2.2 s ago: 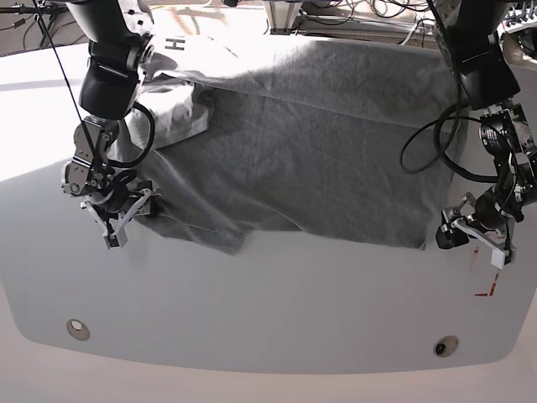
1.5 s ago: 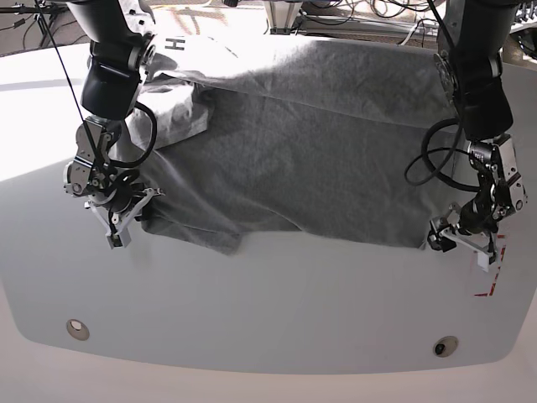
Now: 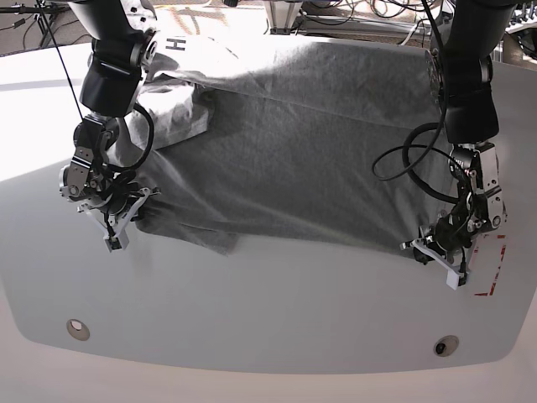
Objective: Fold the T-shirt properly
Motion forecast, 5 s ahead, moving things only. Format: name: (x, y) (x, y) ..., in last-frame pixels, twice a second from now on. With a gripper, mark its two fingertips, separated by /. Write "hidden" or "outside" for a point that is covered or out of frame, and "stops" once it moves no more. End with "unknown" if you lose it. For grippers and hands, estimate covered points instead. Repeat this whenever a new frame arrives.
grey T-shirt: (293, 140) (293, 151) (292, 152) (292, 142) (290, 122) (292, 118) (293, 114) stops
robot's left gripper: (423, 264)/(422, 264) (431, 274)/(430, 274) (442, 266)/(441, 266) (441, 252)/(439, 252) (447, 217)/(445, 216) (454, 191)/(453, 191) (454, 163)/(453, 163) (468, 168)/(445, 160) (471, 201)/(446, 192) (466, 204)/(441, 196) (466, 198)/(440, 189)
robot's right gripper: (140, 217)/(139, 217) (127, 233)/(126, 233) (114, 233)/(112, 234) (106, 204)/(104, 204) (110, 163)/(109, 164) (126, 137)/(124, 138) (132, 122)/(130, 123) (142, 111)/(117, 121) (154, 153)/(115, 168) (173, 183)/(137, 194) (192, 182)/(159, 190)

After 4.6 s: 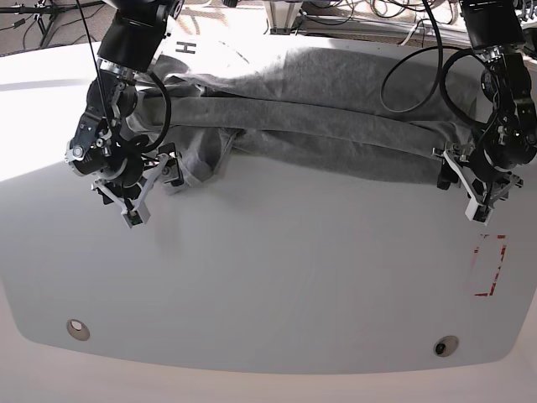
grey T-shirt: (293, 111) (293, 111) (293, 111) (293, 110) (294, 109) (294, 107) (294, 106) (294, 106) (294, 110) (293, 115) (290, 125)
robot's left gripper: (466, 202)/(441, 194) (466, 198)/(440, 190) (466, 199)/(440, 190) (465, 192)/(441, 184) (465, 191)/(440, 184) (465, 186)/(441, 179) (464, 186)/(440, 179) (461, 199)/(436, 191) (435, 176)/(411, 169) (442, 145)/(419, 140) (442, 149)/(419, 145)
robot's right gripper: (179, 185)/(143, 195) (193, 183)/(159, 190) (196, 180)/(194, 180) (191, 194)/(190, 195) (194, 161)/(193, 162) (224, 113)/(223, 114) (249, 63)/(245, 71) (234, 79)/(210, 113) (185, 104)/(183, 105) (150, 103)/(147, 105) (145, 133)/(142, 134)

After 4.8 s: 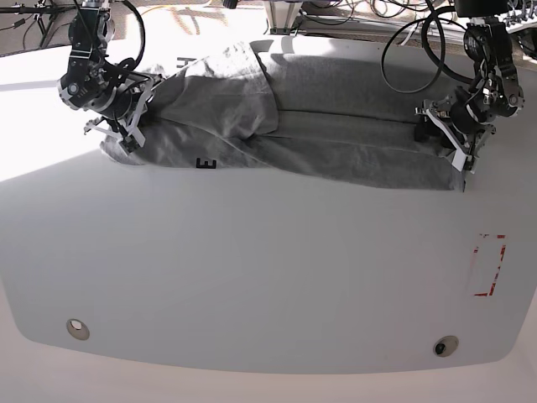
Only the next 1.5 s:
grey T-shirt: (293, 118) (285, 134) (274, 138) (267, 138)
robot's left gripper: (442, 148)/(420, 144) (435, 153)/(412, 149) (429, 159)/(406, 155) (425, 171)/(400, 165)
robot's right gripper: (148, 119)/(146, 120) (134, 149)/(132, 150) (123, 150)/(121, 151) (118, 146)/(115, 147)

